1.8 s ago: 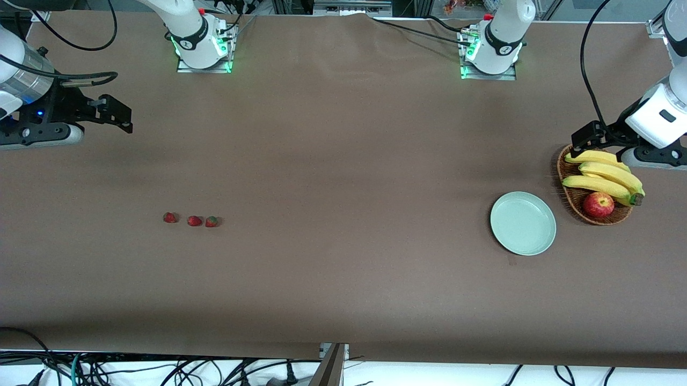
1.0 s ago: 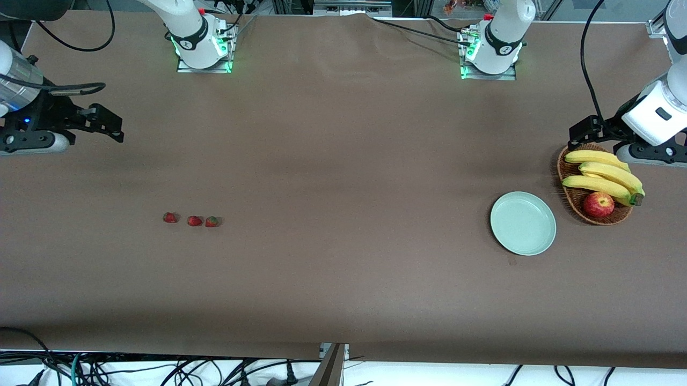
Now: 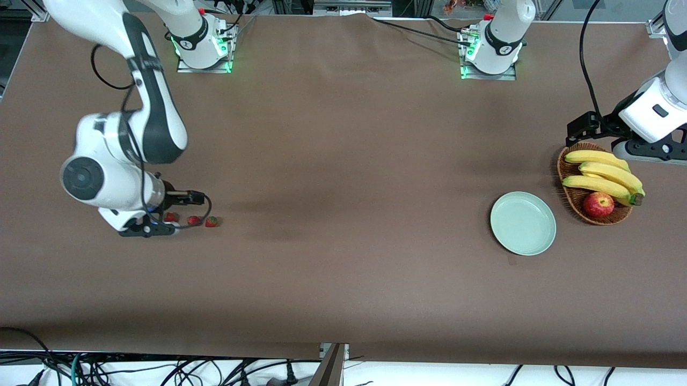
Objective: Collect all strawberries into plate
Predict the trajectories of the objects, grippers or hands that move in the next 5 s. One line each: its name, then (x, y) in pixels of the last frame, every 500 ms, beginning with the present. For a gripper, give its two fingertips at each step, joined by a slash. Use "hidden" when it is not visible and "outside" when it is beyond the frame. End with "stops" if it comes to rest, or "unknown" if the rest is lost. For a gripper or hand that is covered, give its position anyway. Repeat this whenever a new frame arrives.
red strawberry: (213, 222) (213, 222) (213, 222) hidden hidden hidden (385, 191) (428, 182) (466, 168) (481, 163) (481, 163)
robot's left gripper: (568, 143)/(610, 147) (568, 142)/(609, 146) (568, 142)/(610, 146) (569, 142)/(610, 146) (569, 142)/(611, 146) (569, 141)/(610, 145) (569, 141)/(610, 145) (571, 141)/(613, 145) (562, 136)/(603, 141) (516, 141)/(550, 144) (485, 148)/(514, 151)
robot's right gripper: (166, 202)/(198, 201) (188, 216)/(216, 217) (194, 218)/(220, 220) (199, 220)/(222, 222) (210, 223)/(220, 223) (266, 214)/(275, 216) (356, 197)/(364, 200) (418, 170)/(428, 174) (368, 194)/(388, 203) (252, 221)/(276, 222) (186, 226)/(210, 222)

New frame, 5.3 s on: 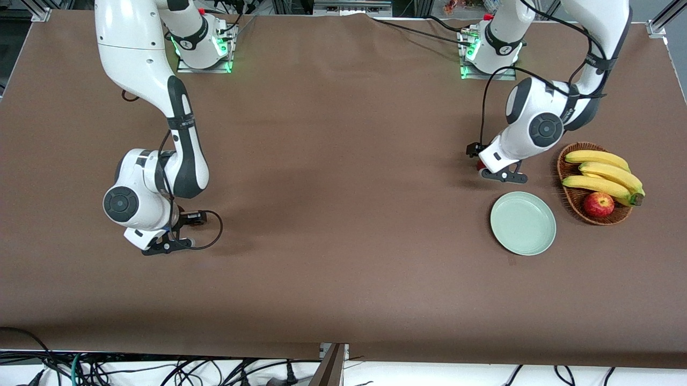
red strawberry: (481, 163) hidden hidden hidden hidden hidden hidden (521, 223) stops
red strawberry: hidden hidden hidden hidden (424, 183) (438, 170) (452, 157) (463, 147) hidden hidden hidden
red strawberry: hidden hidden (171, 218) (171, 218) (171, 218) hidden hidden hidden (171, 218) (178, 221) (263, 214)
robot's left gripper: (472, 154)/(499, 158) (470, 161)/(493, 167) (477, 163)/(486, 165) (501, 177)/(511, 181) (524, 213)/(532, 219) (518, 214)/(535, 229) (519, 184)/(545, 203) (471, 157)/(499, 164) (448, 138)/(474, 145) (447, 140)/(473, 147) (453, 142)/(467, 146)
robot's right gripper: (177, 225)/(200, 222) (188, 222)/(204, 219) (234, 222)/(247, 222) (352, 204)/(363, 208) (417, 177)/(430, 183) (347, 202)/(371, 211) (222, 224)/(250, 224) (158, 220)/(183, 213) (158, 221)/(179, 214) (167, 221)/(176, 218) (252, 218)/(261, 218)

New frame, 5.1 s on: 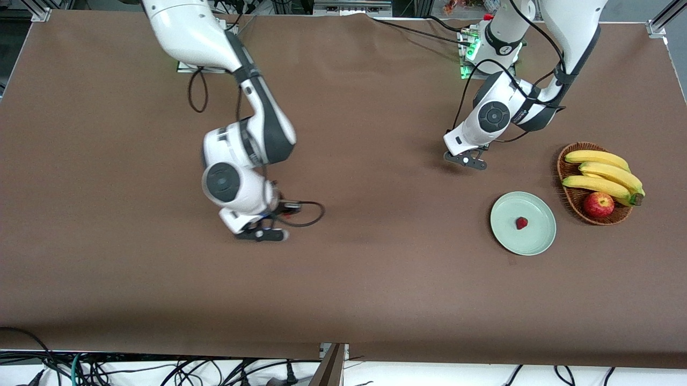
red strawberry: (287, 211) (357, 207) (372, 203) (397, 190) (414, 192) (420, 194) (420, 193) hidden hidden hidden hidden
robot's left gripper: (456, 143)/(466, 146) (464, 151)/(473, 154) (512, 175)/(521, 180) (530, 209)/(538, 217) (533, 216)/(541, 224) (533, 213)/(546, 227) (518, 204)/(540, 227) (460, 194)/(486, 208) (408, 185)/(434, 193) (409, 189)/(429, 195) (434, 194)/(443, 197)
robot's right gripper: (280, 212)/(290, 212) (351, 206)/(359, 209) (368, 200)/(377, 204) (394, 188)/(402, 191) (398, 182)/(414, 188) (358, 191)/(385, 202) (287, 183)/(319, 194) (205, 170)/(241, 175) (146, 136)/(184, 137) (123, 131)/(161, 130) (122, 133)/(161, 131)

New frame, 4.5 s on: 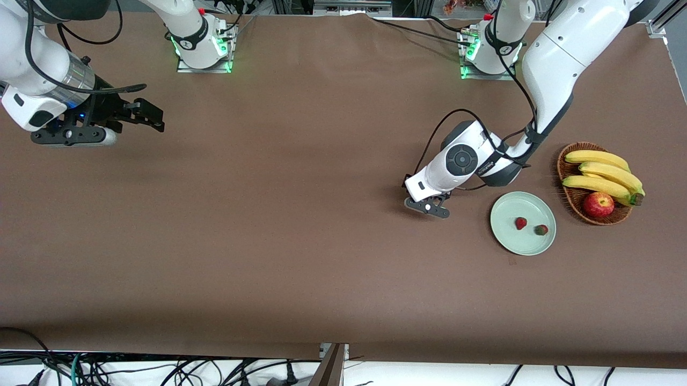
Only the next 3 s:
robot's left gripper: (408, 188)/(429, 195) (430, 193)/(439, 196) (491, 203)/(500, 209) (504, 213)/(516, 224) (532, 200)/(562, 221) (583, 185)/(627, 203) (602, 153)/(647, 157)
robot's right gripper: (123, 131)/(161, 130) (122, 132)/(161, 131) (105, 134)/(147, 134) stops

